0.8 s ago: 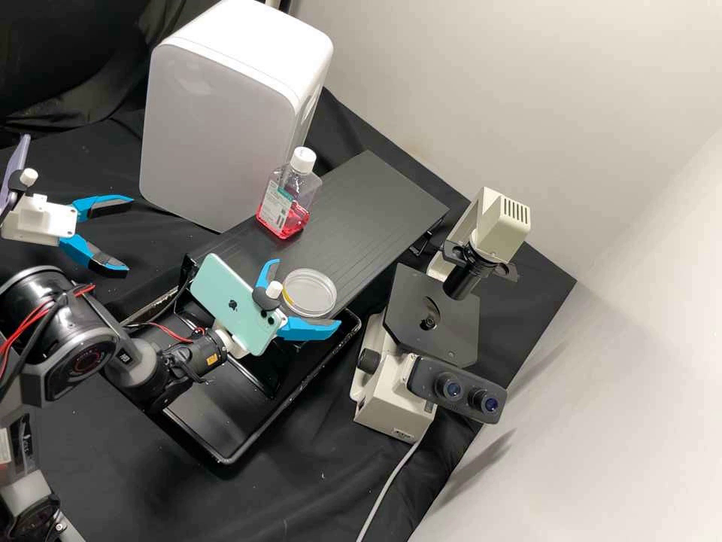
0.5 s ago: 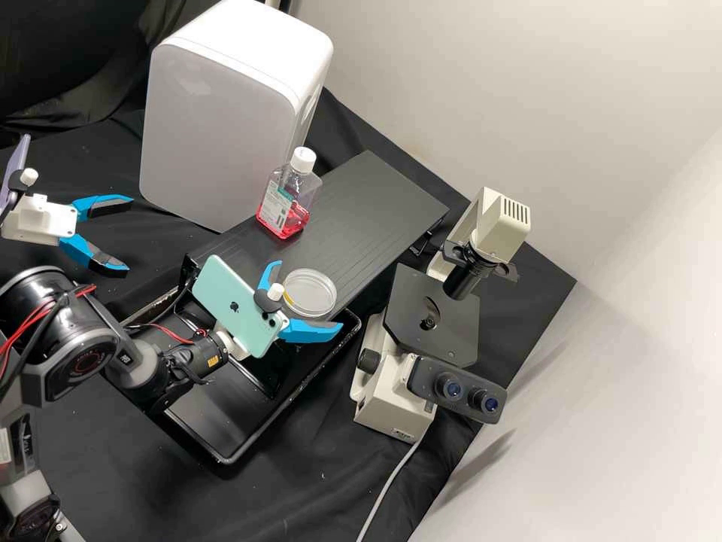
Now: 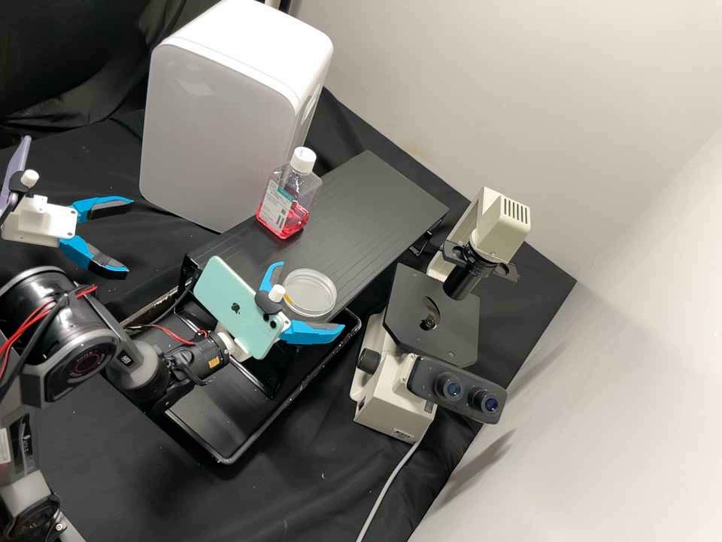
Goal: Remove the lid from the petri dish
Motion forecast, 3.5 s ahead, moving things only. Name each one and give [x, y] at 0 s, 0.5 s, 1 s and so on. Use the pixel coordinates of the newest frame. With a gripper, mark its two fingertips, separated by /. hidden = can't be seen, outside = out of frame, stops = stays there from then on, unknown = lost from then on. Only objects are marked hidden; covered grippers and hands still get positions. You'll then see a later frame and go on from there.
clear petri dish lid: [309, 291] [309, 291] [312, 293] [313, 293] [311, 290] [301, 279] [290, 266] [280, 255]
right gripper: [283, 263]/[345, 326] [288, 262]/[344, 321] [295, 265]/[341, 312] [298, 266]/[338, 306] [295, 264]/[335, 303] [285, 254]/[326, 293] [272, 241]/[314, 279] [261, 230]/[305, 268]

